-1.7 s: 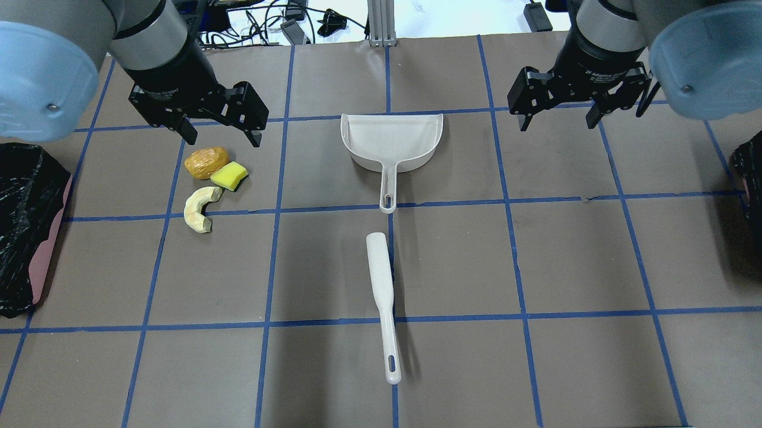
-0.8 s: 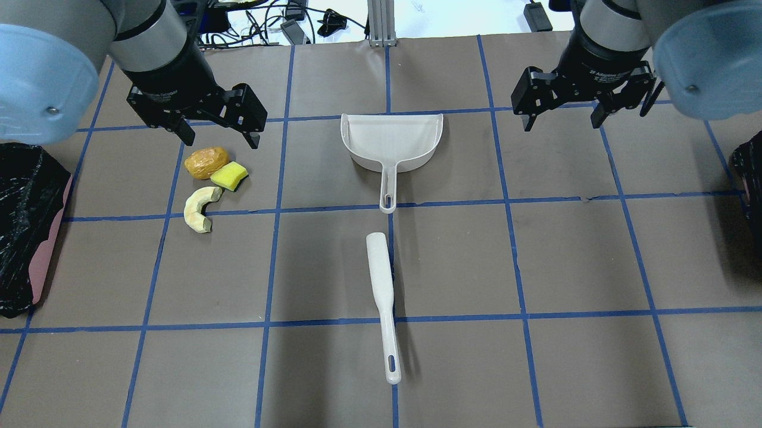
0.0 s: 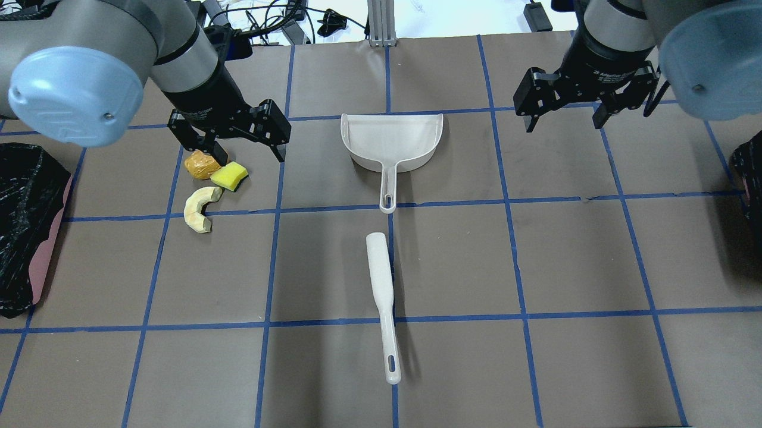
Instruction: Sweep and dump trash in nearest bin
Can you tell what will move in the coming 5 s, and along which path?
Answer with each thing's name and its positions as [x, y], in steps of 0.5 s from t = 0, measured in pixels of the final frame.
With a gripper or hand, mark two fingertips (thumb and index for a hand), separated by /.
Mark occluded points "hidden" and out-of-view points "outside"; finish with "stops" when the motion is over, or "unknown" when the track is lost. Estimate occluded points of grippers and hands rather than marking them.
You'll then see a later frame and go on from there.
white dustpan: [392, 145] [392, 145] [392, 145] [392, 145] [392, 145] [392, 145] [392, 145] [392, 145] [391, 144] [374, 134] [333, 114]
robot's left gripper: [229, 162]/[282, 158] [241, 131]/[290, 127] [267, 100]/[311, 95] [322, 89]/[365, 82] [343, 132]/[387, 129] [357, 165]/[401, 160] [365, 180]/[408, 175] [371, 188]/[413, 184] [381, 191]/[401, 190] [374, 183]/[389, 184] [297, 151]/[311, 157]
robot's right gripper: [530, 126]/[593, 123] [527, 128]/[590, 125] [502, 184]/[562, 183] [463, 250]/[520, 249] [419, 305]/[474, 302] [379, 329]/[431, 324] [370, 355]/[420, 345] [372, 360]/[417, 351] [364, 355]/[406, 345] stops

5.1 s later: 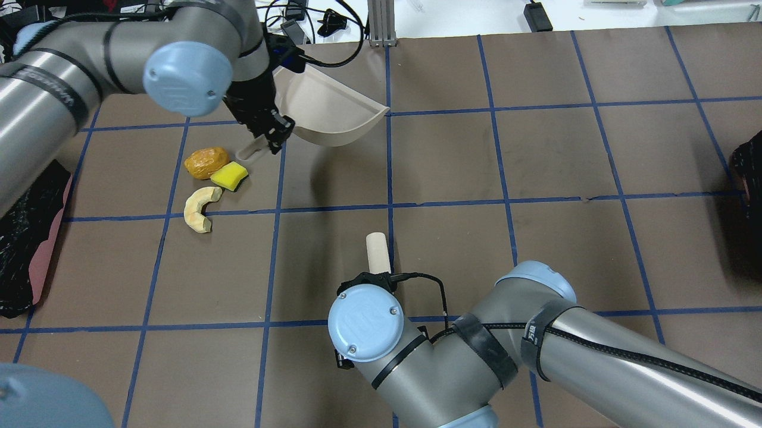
white dustpan: [321, 108] [223, 128] [130, 147] [119, 161] [109, 174] [119, 176] [130, 182] [136, 182] [141, 181] stops
white hand brush: [385, 302] [385, 302] [384, 302] [380, 300] [374, 294] [337, 240] [301, 190] [277, 166] [253, 155] [231, 183] [207, 199]
robot's left gripper: [268, 145]/[282, 152] [152, 140]/[160, 151] [41, 157]/[40, 171] [20, 160]/[17, 174] [38, 164]/[34, 177] [48, 163]/[44, 176] [62, 168]/[57, 180] [71, 166]/[66, 178] [75, 165]/[71, 177] stops
robot's right gripper: [369, 357]/[406, 348] [376, 360]/[406, 353] [378, 361]/[405, 355] [379, 359]/[402, 354] [377, 350]/[391, 347] [341, 289]/[357, 287] [304, 237]/[319, 236] [277, 207]/[290, 207] [250, 206]/[263, 206] [225, 236]/[238, 237] [194, 247]/[208, 249]

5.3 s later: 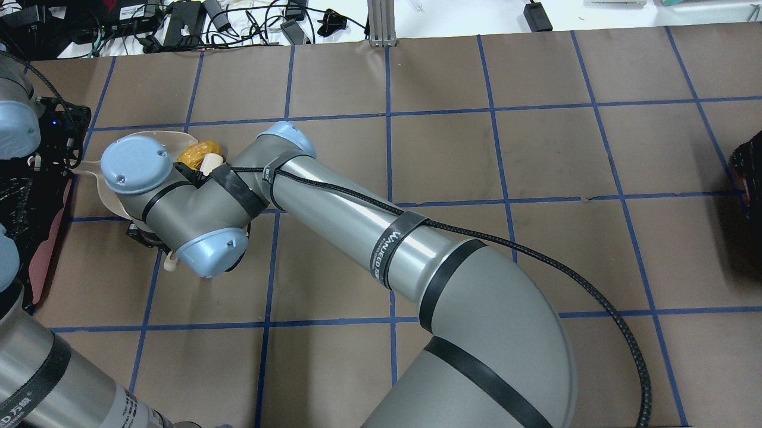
white hand brush: [194, 208] [174, 204] [155, 204] [159, 181] [189, 155] [225, 144] [221, 162] [196, 177] [171, 187] [164, 185] [196, 165]
orange-brown bread roll: [200, 156] [199, 147] [199, 146] hidden hidden hidden [198, 146] hidden [158, 149] stops
yellow sponge piece: hidden hidden hidden hidden hidden [170, 169] [166, 170] [160, 172] hidden hidden [148, 176]
robot's right gripper: [176, 250]/[189, 253] [150, 245]/[164, 248] [128, 244]/[142, 249] [126, 224]/[141, 230] [169, 187]/[184, 191] [218, 187]/[231, 188] [213, 204]/[226, 205] [181, 224]/[194, 226] [156, 232]/[170, 234] [146, 230]/[160, 232] [173, 210]/[188, 212]

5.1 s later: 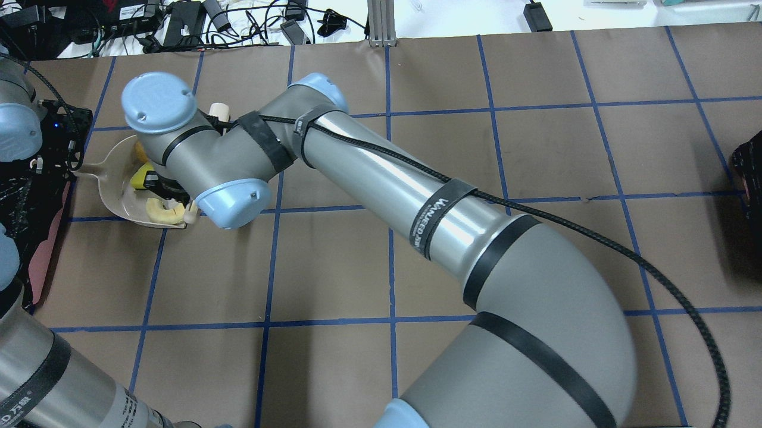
white dustpan: [144, 180] [144, 174] [139, 149] [76, 151] [13, 154] hidden hidden hidden hidden hidden hidden
white hand brush: [206, 159] [319, 153] [401, 202] [399, 239] [397, 277] [396, 285] stops
orange-brown bread roll: [157, 149] [157, 144] [151, 119] [81, 122] [11, 125] hidden hidden hidden hidden hidden hidden
yellow sponge piece: [148, 176] [149, 170] [148, 146] hidden hidden hidden hidden hidden hidden [4, 232] [4, 232]
pale curved food piece: [171, 212] [172, 207] [171, 183] [99, 184] [26, 185] hidden hidden hidden hidden hidden hidden
robot's left gripper: [80, 168]/[76, 180] [79, 163]/[75, 176] [76, 145]/[74, 158] [20, 152]/[18, 167] outside outside outside outside outside outside outside
robot's right gripper: [194, 204]/[208, 206] [318, 199]/[332, 200] [396, 259]/[410, 259] [404, 318]/[419, 317] [400, 333]/[414, 331] [396, 339]/[411, 337] [395, 340]/[410, 339] [395, 340]/[409, 339] [393, 339]/[408, 338] stops

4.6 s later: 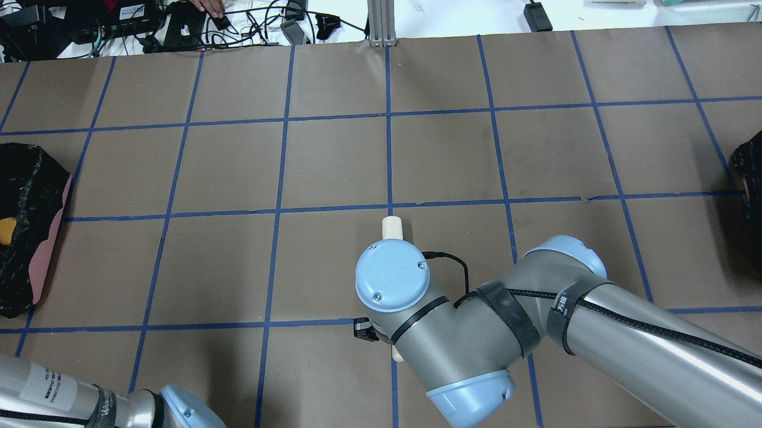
white dustpan: hidden hidden hidden hidden hidden hidden [71, 143] [146, 120] [229, 95] [280, 96] [332, 114]
human hand: [224, 10]/[218, 17] [223, 12]/[216, 21] [231, 23]/[225, 31] [211, 10]/[204, 19] outside outside outside outside outside outside outside
robot's left gripper: outside outside outside outside outside outside outside [86, 137]/[91, 149] [173, 135]/[185, 142] [240, 141]/[255, 145] [297, 154]/[312, 156]
robot's right gripper: [392, 337]/[407, 336] [389, 334]/[407, 333] [374, 323]/[409, 321] [353, 296]/[404, 293] [344, 272]/[400, 269] [356, 231]/[419, 228] [419, 184]/[485, 183] [485, 154]/[551, 153] [516, 150]/[584, 150] [543, 144]/[612, 146] [544, 128]/[611, 127]

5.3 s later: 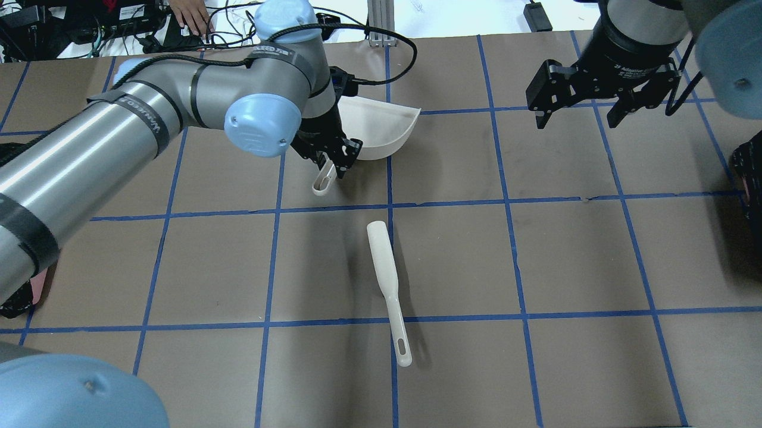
white dustpan: [366, 131] [380, 146] stops
robot's left gripper: [328, 172]/[343, 175] [356, 192]/[371, 195] [364, 198]/[379, 200] [365, 199]/[380, 200] [360, 191]/[387, 193] [339, 177]/[387, 179] [297, 190]/[358, 193] [275, 201]/[343, 203] [270, 209]/[338, 211] stops

